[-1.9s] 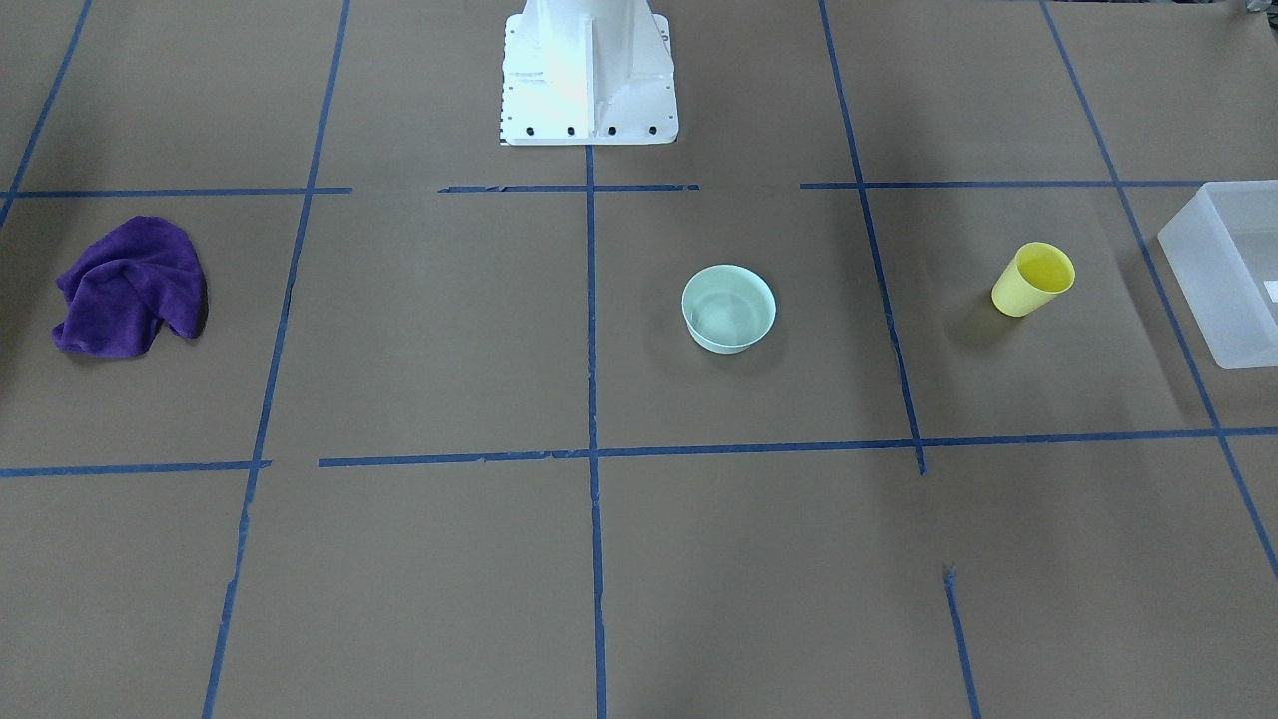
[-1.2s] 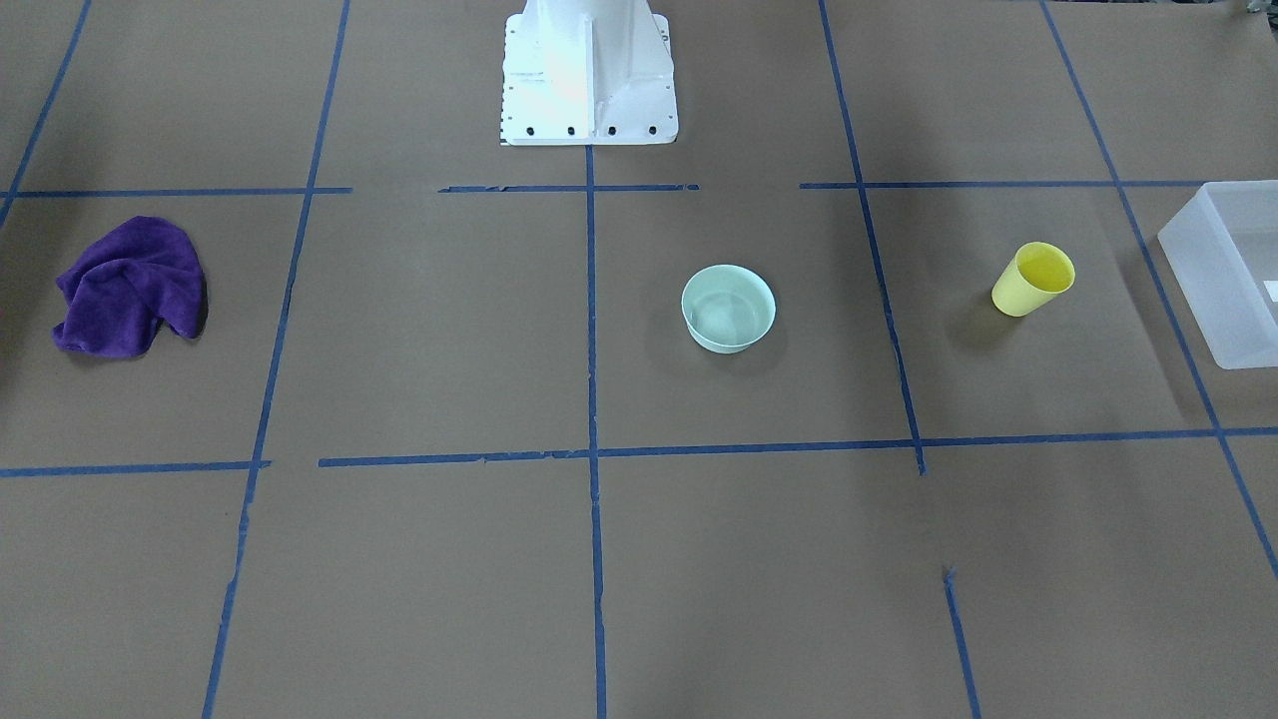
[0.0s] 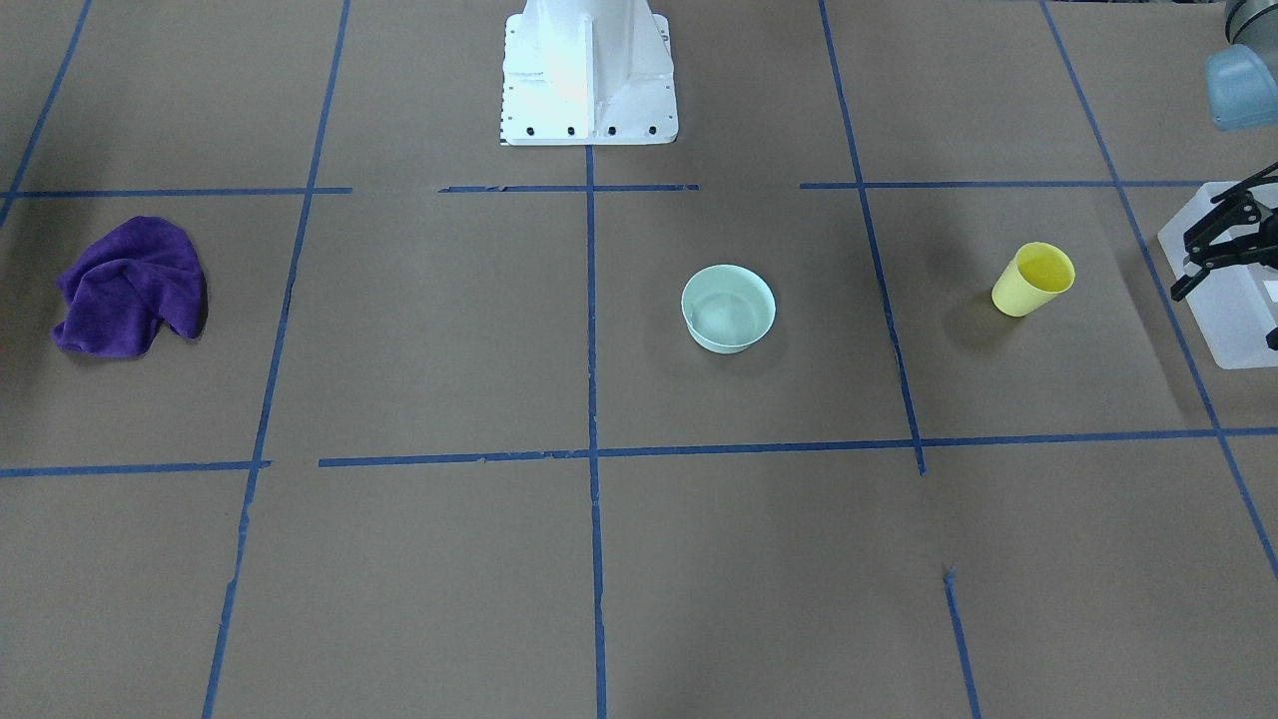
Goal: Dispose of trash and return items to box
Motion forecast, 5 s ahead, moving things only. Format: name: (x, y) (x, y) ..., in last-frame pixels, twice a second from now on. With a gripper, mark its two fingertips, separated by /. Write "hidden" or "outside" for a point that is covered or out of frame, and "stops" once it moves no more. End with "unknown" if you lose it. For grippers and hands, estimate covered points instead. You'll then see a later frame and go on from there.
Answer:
yellow cup: (1032, 278) (1032, 278) (1032, 278) (1032, 278) (1032, 278) (1039, 268) (1091, 252) hidden hidden hidden (1261, 230)
robot's left gripper: (1264, 344)/(1176, 299) (1197, 337)/(1117, 299) (1133, 314)/(1070, 294) (1112, 294)/(1057, 276) (1083, 290)/(1057, 281) (1065, 281)/(1063, 280) (1135, 260)/(1134, 259) outside outside outside outside

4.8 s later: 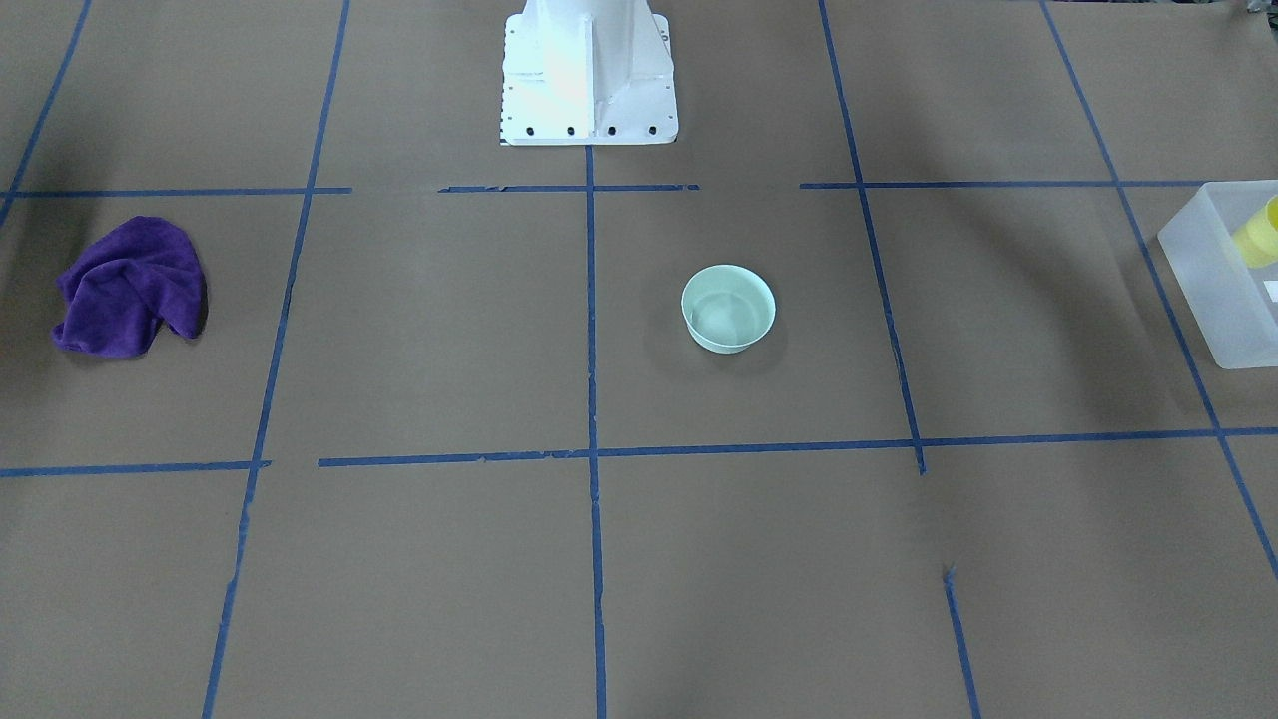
purple cloth: (130, 288) (130, 288) (130, 288) (130, 288) (130, 288) (128, 288) (85, 300) (42, 311) (12, 320) hidden hidden
robot's right gripper: outside outside outside outside (84, 264)/(4, 279) (130, 285)/(62, 290) (124, 300)/(95, 302) (59, 296)/(56, 297) outside outside outside

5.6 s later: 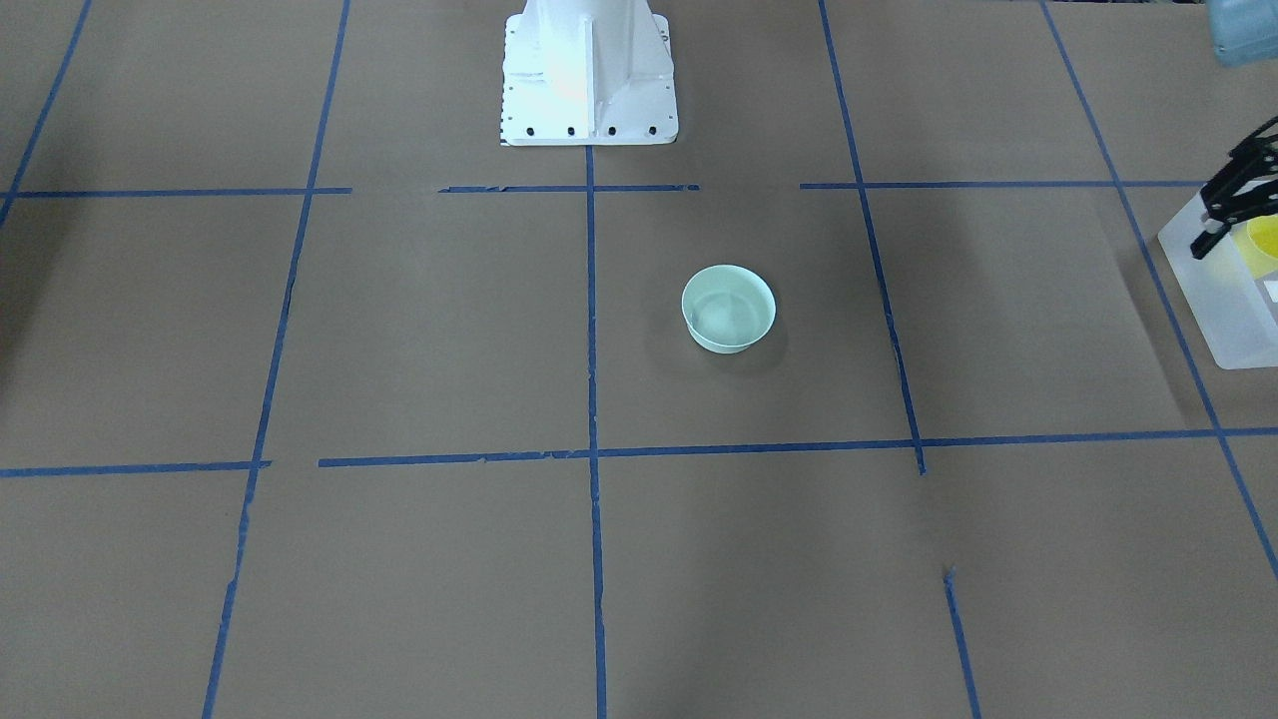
pale green bowl: (727, 308) (727, 308) (727, 308) (727, 308) (749, 302) (800, 289) (852, 276) hidden hidden hidden hidden
robot's left gripper: outside/(1198, 257) (1034, 268)/(955, 246) (856, 255)/(795, 252) (786, 275)/(746, 281) (782, 293)/(759, 298) (765, 285)/(764, 285) (893, 280)/(891, 280) (1219, 279)/(1216, 279) outside outside outside

